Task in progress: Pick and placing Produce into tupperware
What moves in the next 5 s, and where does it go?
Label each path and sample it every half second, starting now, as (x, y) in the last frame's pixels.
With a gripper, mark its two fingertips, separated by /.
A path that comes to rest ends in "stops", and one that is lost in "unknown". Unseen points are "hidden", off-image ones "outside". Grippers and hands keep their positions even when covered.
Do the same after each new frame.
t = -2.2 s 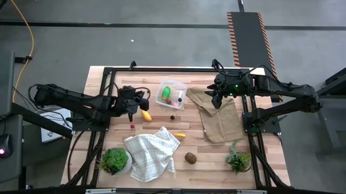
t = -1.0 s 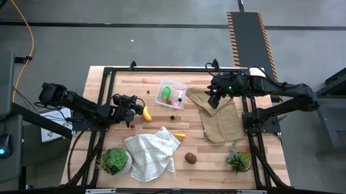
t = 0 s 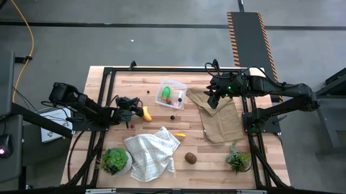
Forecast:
robot's left gripper: (138, 98)/(139, 98) (141, 95)/(143, 96) (143, 93)/(144, 94) (143, 93)/(144, 94) (147, 92)/(150, 94) (145, 92)/(148, 95) (145, 93)/(148, 96) (146, 92)/(149, 95) (146, 91)/(149, 94) stops

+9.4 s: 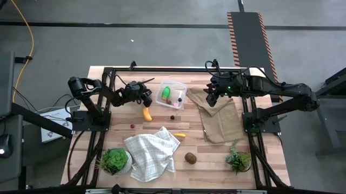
small dark berry: (150, 92) (150, 92) (150, 92) (150, 92) (150, 92) (150, 92) (150, 92) (153, 91) (152, 88) (151, 85) (150, 80)
robot's left gripper: (150, 90)/(152, 92) (150, 91)/(152, 93) (150, 91)/(152, 93) (150, 90)/(152, 92) (151, 91)/(151, 92) (151, 91)/(151, 92) (151, 91)/(151, 92) (153, 90)/(154, 91) (154, 88)/(155, 88) (152, 83)/(152, 84) (151, 78)/(151, 79)

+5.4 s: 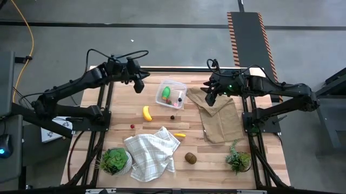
small dark berry: (149, 74) (150, 77) (152, 81) (160, 84) (169, 81) hidden hidden hidden hidden hidden hidden
robot's left gripper: (148, 73)/(149, 74) (149, 76)/(149, 77) (151, 79)/(151, 80) (160, 81)/(161, 82) (168, 81)/(169, 81) (172, 91)/(173, 92) stops

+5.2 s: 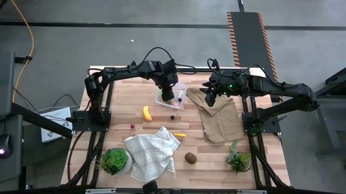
robot's left gripper: (170, 91)/(170, 92) (163, 94)/(164, 94) (153, 88)/(154, 89) (129, 99)/(130, 100) (121, 112)/(122, 112) (127, 114)/(128, 114) (127, 118)/(129, 118) (131, 121)/(133, 121) (129, 125)/(135, 124) stops
robot's right gripper: (200, 89)/(202, 85) (200, 89)/(203, 85) (201, 90)/(203, 86) (200, 90)/(203, 86) (200, 90)/(202, 86) (200, 90)/(202, 86) (200, 90)/(202, 86) (201, 87)/(203, 83) (201, 82)/(203, 78) stops

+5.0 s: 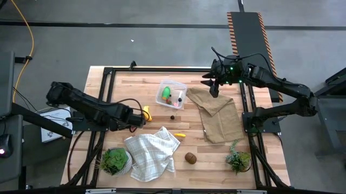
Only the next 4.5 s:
robot's left gripper: (128, 127)/(135, 125) (129, 127)/(135, 126) (129, 129)/(136, 127) (130, 127)/(136, 126) (130, 127)/(135, 126) (131, 127)/(134, 126) (132, 127)/(134, 126) (134, 126)/(137, 126) (136, 125)/(139, 125) (137, 124)/(139, 124)

